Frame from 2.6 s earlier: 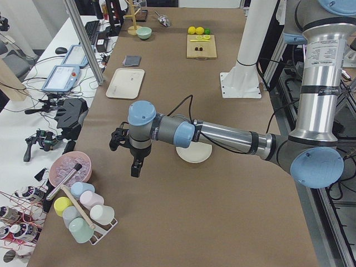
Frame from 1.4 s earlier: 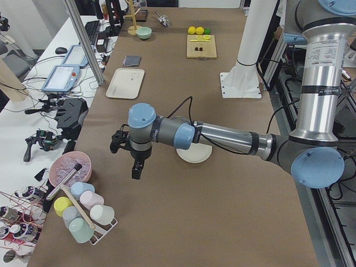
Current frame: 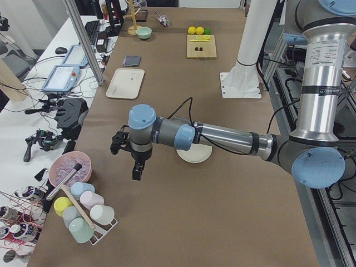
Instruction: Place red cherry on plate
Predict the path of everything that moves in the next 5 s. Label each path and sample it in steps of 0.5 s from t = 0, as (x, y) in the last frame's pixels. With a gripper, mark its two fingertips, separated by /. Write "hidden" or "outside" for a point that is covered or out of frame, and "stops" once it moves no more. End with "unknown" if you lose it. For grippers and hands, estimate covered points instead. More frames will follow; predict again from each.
round cream plate: (194, 148) (194, 148) (194, 148) (194, 148) (194, 148) (194, 148) (194, 148) (194, 148) (195, 147) (196, 143) (190, 131)
robot's left gripper: (138, 178)/(144, 160) (141, 181)/(146, 163) (141, 181)/(146, 163) (137, 174)/(145, 157) (153, 164)/(159, 149) (175, 160)/(179, 144) (183, 163)/(187, 148) (186, 163)/(188, 153) (188, 163)/(190, 154) (191, 160)/(191, 159) (187, 150)/(187, 149)

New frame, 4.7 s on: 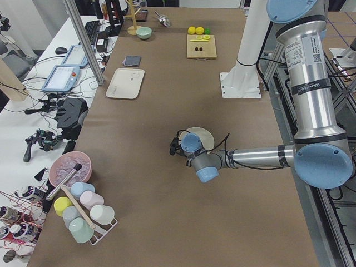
round cream plate: (197, 142) (185, 123) (174, 105) (166, 88) (179, 80) stops
robot's left gripper: (192, 157)/(192, 157) (177, 138)/(177, 137) (160, 115)/(160, 114) (167, 99)/(167, 98) (182, 90)/(181, 90) (183, 91)/(182, 91) (178, 90)/(178, 86) (169, 92)/(169, 81) (164, 97)/(166, 87) stops
robot's right gripper: (172, 0)/outside outside (170, 1)/outside (171, 9)/(174, 6) (173, 21)/(177, 17) (176, 29)/(179, 25) (180, 35)/(183, 31) (187, 43)/(190, 38) (195, 48)/(196, 42) (199, 49)/(200, 43) (202, 47)/(203, 44)

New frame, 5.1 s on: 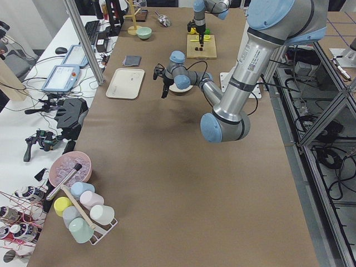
dark red cherry: (196, 49) (194, 48) (191, 47) (183, 52) (178, 63) (176, 76) (177, 79) (178, 82) stops
dark red cherry: (201, 49) (198, 48) (196, 47) (188, 52) (183, 63) (181, 76) (181, 80) (182, 83) stops
robot's left gripper: (163, 98)/(165, 88) (163, 98)/(165, 88) (163, 98)/(165, 89) (160, 103)/(162, 94) (149, 114)/(152, 104) (144, 120)/(147, 110) (145, 125)/(148, 115) (142, 136)/(147, 124) (134, 147)/(141, 133) (133, 165)/(142, 149) (140, 176)/(148, 159)
robot's right gripper: (202, 47)/(203, 44) (202, 46)/(202, 46) (198, 43)/(198, 43) (190, 49)/(190, 49) (182, 62)/(182, 62) (183, 75)/(183, 74) (182, 78)/(182, 75) (165, 60)/(167, 54) (156, 30)/(156, 25) (164, 12)/(163, 7) (172, 3)/outside

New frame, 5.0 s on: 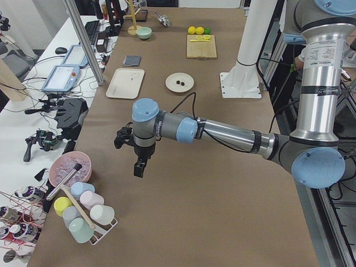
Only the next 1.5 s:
robot's left gripper: (140, 176)/(148, 159) (147, 185)/(153, 167) (149, 189)/(155, 171) (149, 189)/(155, 171)

